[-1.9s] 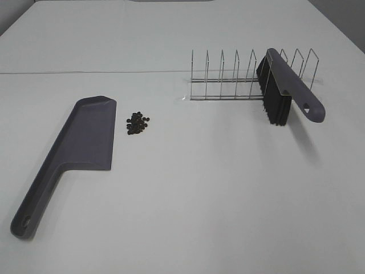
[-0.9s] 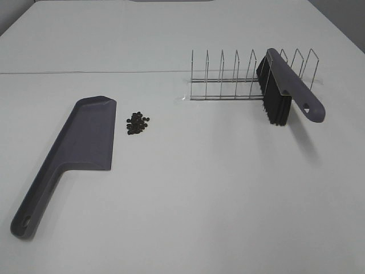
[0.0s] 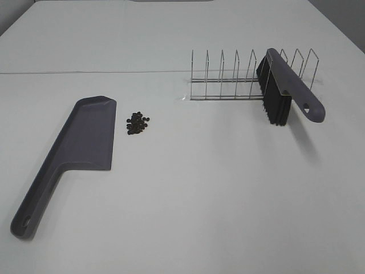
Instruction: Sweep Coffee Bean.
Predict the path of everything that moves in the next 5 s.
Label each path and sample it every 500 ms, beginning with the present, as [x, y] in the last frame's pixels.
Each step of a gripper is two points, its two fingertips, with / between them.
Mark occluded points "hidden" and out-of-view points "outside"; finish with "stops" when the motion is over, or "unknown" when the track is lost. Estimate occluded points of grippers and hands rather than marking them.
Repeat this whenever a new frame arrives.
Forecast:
left gripper: outside outside outside outside outside outside outside outside [2, 179]/[38, 178] [18, 179]/[51, 178] [30, 178]/[57, 178]

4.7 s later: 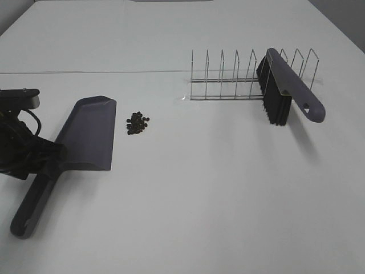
grey dustpan: [72, 152] [71, 152] [70, 153] [65, 148] [62, 130] [62, 128] stops
grey hand brush with black bristles: [285, 88] [285, 88] [285, 88] [285, 88] [285, 88] [285, 88] [285, 88] [285, 88] [285, 88] [284, 88] [285, 74]
left gripper: [24, 179]/[56, 178] [33, 178]/[57, 178] [39, 178]/[57, 180] [35, 171]/[54, 174] [31, 150]/[50, 153] [30, 149]/[50, 152] [30, 149]/[50, 152] stops
right gripper: outside outside outside outside outside outside [331, 21]/[358, 30] [298, 41]/[333, 47] [277, 60]/[309, 61] [270, 79]/[294, 79] [275, 74]/[294, 71]

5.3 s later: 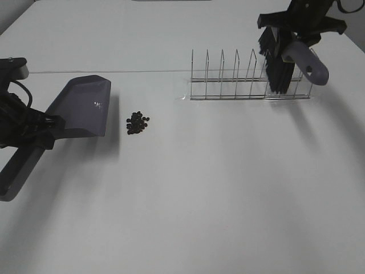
grey dustpan: [61, 126] [61, 126] [64, 137] [67, 145] [75, 150] [79, 151] [79, 151] [79, 151] [76, 152] [73, 152] [71, 152]
grey hand brush with black bristles: [288, 55] [301, 16] [269, 76] [238, 124] [209, 129] [169, 130] [129, 129] [133, 89] [158, 94] [183, 100] [184, 106]
dark coffee beans: [137, 123] [137, 123] [137, 123] [137, 123] [137, 123] [133, 124] [96, 132] [81, 139] [79, 139] [76, 140] [72, 140]
left gripper: [31, 146]/[50, 149] [31, 146]/[50, 149] [33, 157]/[53, 160] [36, 166]/[55, 169] [45, 175]/[63, 177] [49, 178]/[67, 180] [49, 178]/[67, 180] [49, 178]/[67, 180] [46, 178]/[64, 180] [43, 178]/[62, 181] [41, 179]/[59, 181]
right gripper: [278, 55]/[297, 53] [288, 11]/[311, 9] [253, 74]/[275, 70] [222, 126]/[242, 121] [195, 131]/[215, 126] [155, 132]/[174, 127] [114, 129]/[135, 125] [120, 89]/[141, 84] [144, 96]/[165, 90] [167, 102]/[190, 96] [169, 108]/[191, 102]

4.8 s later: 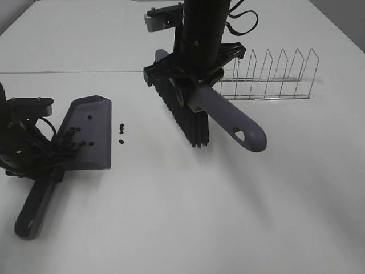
grey dustpan: [72, 152] [69, 152] [67, 151] [64, 151] [64, 151] [64, 151] [60, 152] [56, 153] stops
grey hand brush with black bristles: [198, 103] [164, 109] [131, 115] [101, 115] [138, 59] [194, 62] [181, 83] [168, 103] [155, 124] [108, 142] [126, 100]
dark coffee beans: [74, 140] [70, 139] [65, 139] [61, 138] [61, 138] [61, 138] [57, 139] [54, 139] stops
left gripper: [42, 179]/[60, 182] [39, 178]/[58, 181] [37, 178]/[55, 181] [35, 178]/[53, 180] [35, 178]/[53, 180] [34, 178]/[53, 180] [30, 179]/[48, 182] [26, 180]/[44, 183] stops
right gripper: [181, 106]/[204, 99] [150, 112]/[172, 105] [118, 117]/[140, 111] [91, 117]/[112, 111] [123, 62]/[145, 55] [178, 66]/[200, 58] [166, 87]/[188, 79] [154, 107]/[175, 99] [141, 127]/[162, 121] [96, 146]/[116, 139] [112, 104]/[134, 96]

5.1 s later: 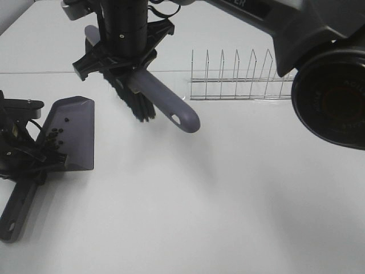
grey dustpan: [54, 154] [71, 154] [89, 153] [103, 153] [103, 153] [104, 152] [104, 152] [104, 152] [105, 152] [108, 149] [113, 142]
grey hand brush with black bristles: [136, 84] [202, 91] [268, 97] [318, 104] [306, 108] [303, 102] [303, 97] [296, 93] [290, 88] [283, 90] [287, 92]
dark coffee beans: [52, 142] [70, 141] [88, 140] [102, 140] [102, 140] [103, 139] [104, 139] [104, 139] [104, 139] [106, 137] [111, 131]
left gripper: [23, 182]/[42, 184] [40, 181]/[59, 184] [57, 179]/[76, 183] [71, 179]/[90, 182] [71, 179]/[90, 182] [72, 178]/[90, 181] [72, 178]/[91, 181] [72, 178]/[91, 181] [72, 177]/[91, 181] [75, 174]/[94, 177] [84, 170]/[101, 173]
right gripper: [121, 89]/[143, 81] [188, 96]/[210, 88] [255, 102]/[277, 95] [306, 109]/[328, 102] [294, 112]/[314, 106] [289, 105]/[310, 100] [289, 101]/[310, 95] [283, 96]/[303, 92] [278, 91]/[297, 88] [270, 87]/[296, 84] [272, 76]/[310, 73]

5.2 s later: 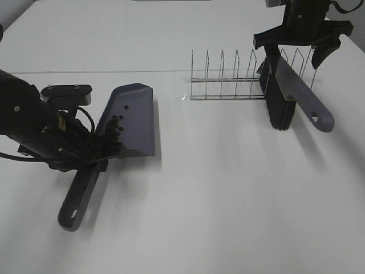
grey dustpan: [116, 140] [133, 151] [133, 156] stops
dark coffee beans: [112, 128] [130, 139] [129, 149] stops
left gripper: [87, 168]/[104, 171] [104, 176]/[121, 179] [106, 181]/[123, 184] [59, 152]/[83, 156] [18, 127]/[49, 131] outside outside outside outside outside outside
right gripper: [273, 71]/[315, 68] [274, 68]/[317, 63] [274, 68]/[317, 63] [282, 40]/[329, 37] [295, 21]/[343, 20] [331, 44]/[364, 46] outside outside outside outside outside

